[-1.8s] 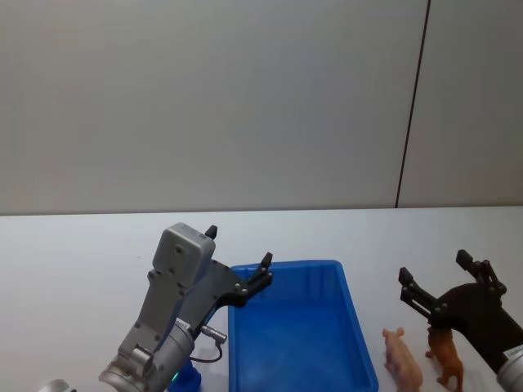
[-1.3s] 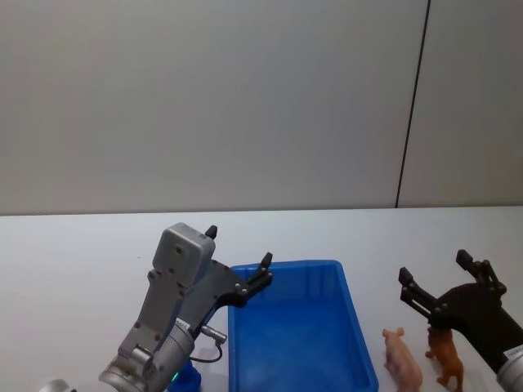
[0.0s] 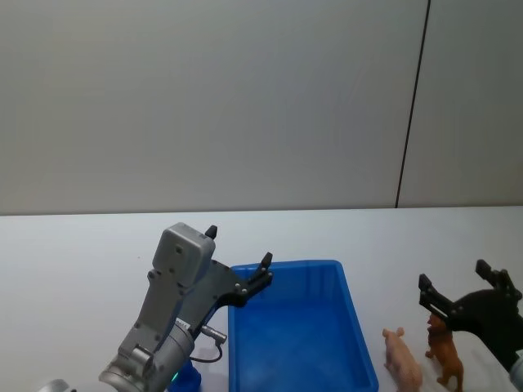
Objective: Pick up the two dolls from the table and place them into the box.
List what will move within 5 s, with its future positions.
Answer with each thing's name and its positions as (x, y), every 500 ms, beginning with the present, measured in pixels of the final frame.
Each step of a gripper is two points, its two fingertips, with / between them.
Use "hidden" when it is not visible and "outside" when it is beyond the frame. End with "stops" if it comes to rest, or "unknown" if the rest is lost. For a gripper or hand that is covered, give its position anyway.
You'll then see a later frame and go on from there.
brown toy lion: (445, 353) (445, 353) (445, 353) (445, 353) (447, 349) (444, 326) (423, 288) (373, 280) (293, 347) (273, 366) (273, 366)
robot's right gripper: (422, 280)/(476, 265) (439, 306)/(493, 293) (438, 335)/(490, 320) (430, 350)/(473, 336) (439, 354)/(459, 348) (437, 335)/(454, 329) (417, 296)/(434, 288) (365, 288)/(381, 279) (333, 304)/(366, 283) (349, 306)/(395, 281) (377, 314)/(426, 293)

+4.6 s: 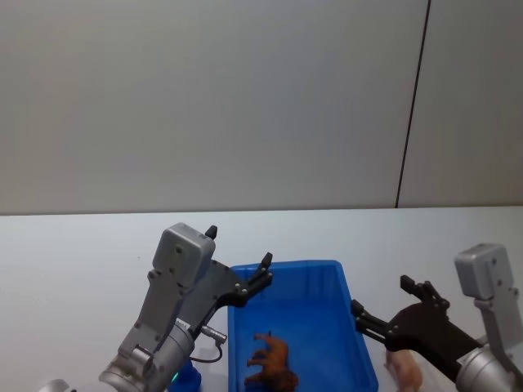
pink toy pig: (402, 362) (402, 362) (402, 362) (402, 362) (404, 359) (403, 338) (382, 314) (354, 301) (307, 325) (303, 322) (302, 321)
robot's right gripper: (354, 306)/(401, 282) (381, 318)/(430, 297) (388, 346)/(437, 325) (389, 368)/(435, 348) (395, 373)/(421, 361) (396, 351)/(415, 343) (385, 318)/(404, 308) (352, 309)/(370, 298) (339, 314)/(376, 292) (377, 309)/(426, 288) (405, 305)/(457, 289)

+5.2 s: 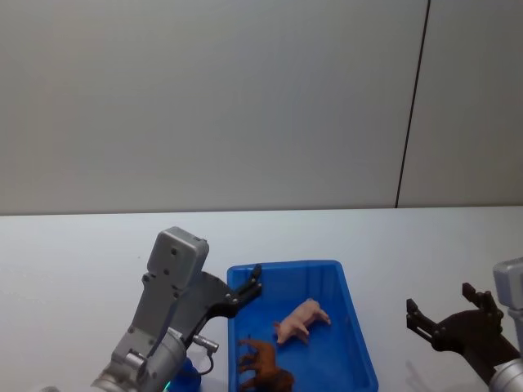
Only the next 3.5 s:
blue toy figure: (183, 376) (183, 376) (183, 376) (183, 376) (183, 376) (185, 375) (195, 347) (207, 312)
robot's left gripper: (201, 244)/(253, 268) (170, 281)/(222, 301) (148, 318)/(200, 334) (140, 346)/(191, 362) (155, 356)/(194, 370) (176, 361)/(192, 368) (179, 349)/(191, 354) (193, 300)/(201, 304)

